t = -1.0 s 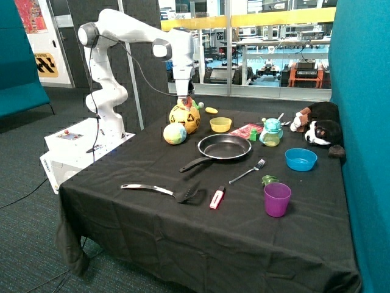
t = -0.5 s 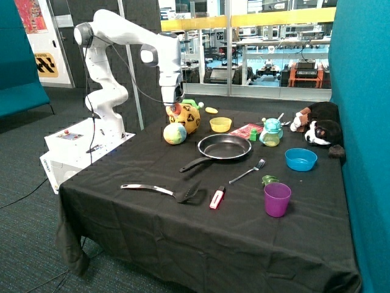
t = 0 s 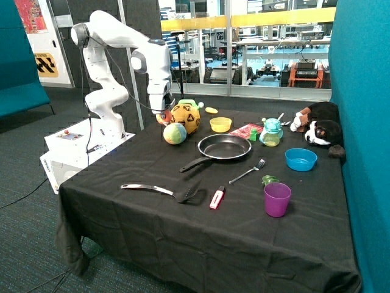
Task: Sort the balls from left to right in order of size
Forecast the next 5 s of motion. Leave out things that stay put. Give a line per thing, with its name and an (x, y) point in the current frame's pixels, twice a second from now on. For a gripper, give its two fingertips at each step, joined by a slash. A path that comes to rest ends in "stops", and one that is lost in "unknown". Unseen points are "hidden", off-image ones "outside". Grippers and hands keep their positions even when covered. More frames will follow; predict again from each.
small orange ball: (164, 117) (158, 125) (157, 131) (155, 136) (156, 140) (157, 142) (158, 144) (159, 145) stops
gripper: (164, 118)/(165, 116) (157, 126)/(159, 124) (156, 132)/(157, 130) (155, 137)/(156, 135) (155, 140)/(156, 138) (156, 143)/(157, 141) (157, 145)/(159, 143) (158, 147)/(161, 142) (157, 149)/(161, 141) (158, 147)/(162, 139) (159, 138)/(161, 130)

